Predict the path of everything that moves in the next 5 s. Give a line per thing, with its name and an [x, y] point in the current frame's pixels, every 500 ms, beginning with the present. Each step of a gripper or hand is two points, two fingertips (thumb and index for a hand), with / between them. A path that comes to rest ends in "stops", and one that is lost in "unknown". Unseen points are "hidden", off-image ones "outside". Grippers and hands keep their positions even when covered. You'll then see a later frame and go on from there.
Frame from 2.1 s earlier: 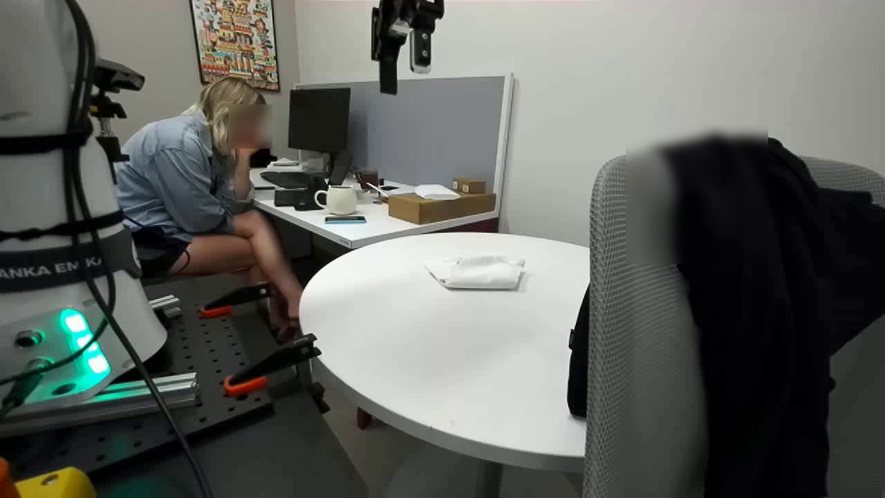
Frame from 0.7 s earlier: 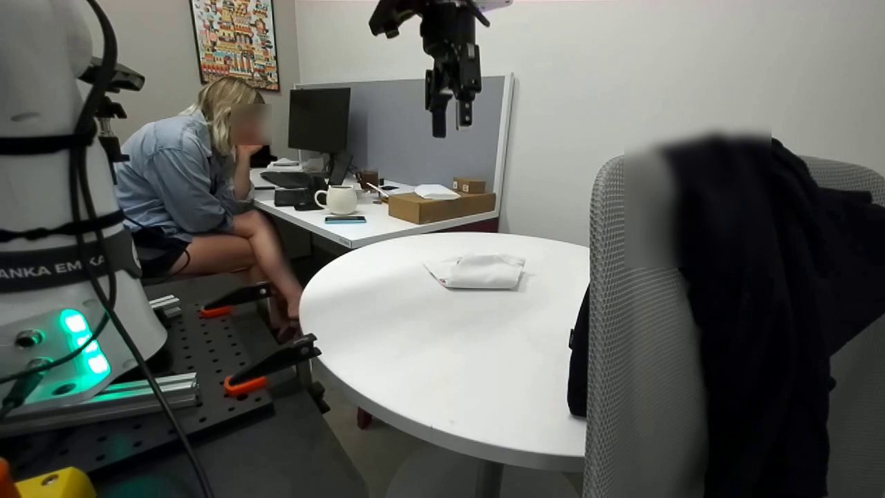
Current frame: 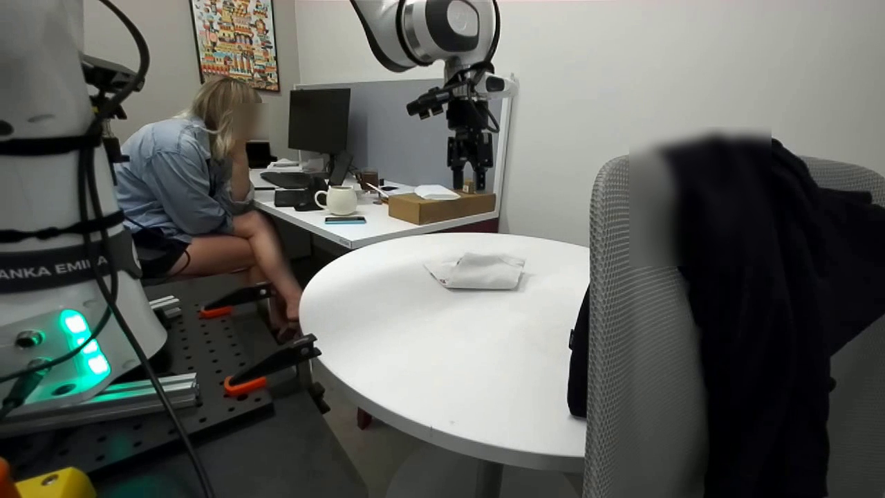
white towel with red stripes: [477, 271] [477, 271] [477, 271] [477, 271] [477, 271] [476, 271] [476, 271] [493, 280] [529, 314] [543, 344] [473, 349]
gripper: [480, 194]/[460, 191] [480, 232]/[460, 226] [474, 250]/[456, 241] [470, 270]/[452, 260] [471, 274]/[456, 265] [472, 278]/[467, 274] [468, 275]/[466, 274] [490, 286]/[488, 285] [543, 320]/[541, 318] [540, 349]/[539, 347] [449, 361]/[447, 359]

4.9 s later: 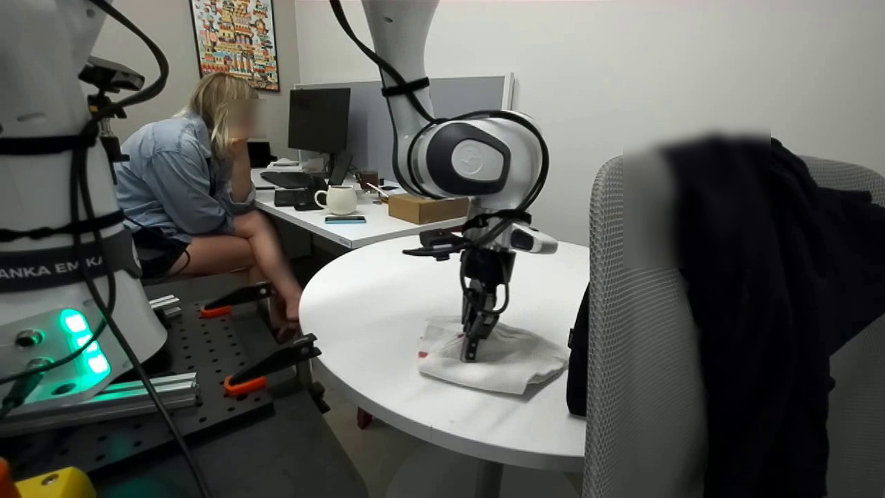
white towel with red stripes: [489, 356] [427, 330] [361, 296] [323, 273] [319, 256] [350, 233] [398, 201] [446, 185] [481, 229] [489, 269] [480, 294]
seated person's hand: [239, 130]/[245, 119] [241, 137]/[240, 131] [237, 131]/[242, 121] [238, 133]/[244, 122] [243, 139]/[251, 130] [247, 143]/[257, 136] stops
gripper: [472, 361]/[471, 359] [412, 338]/[410, 336] [357, 303]/[354, 303] [314, 276]/[311, 275] [312, 253]/[310, 252] [327, 224]/[325, 223] [378, 162]/[376, 161] [447, 148]/[445, 148] [485, 198]/[484, 198] [483, 261]/[481, 261] [471, 299]/[466, 296]

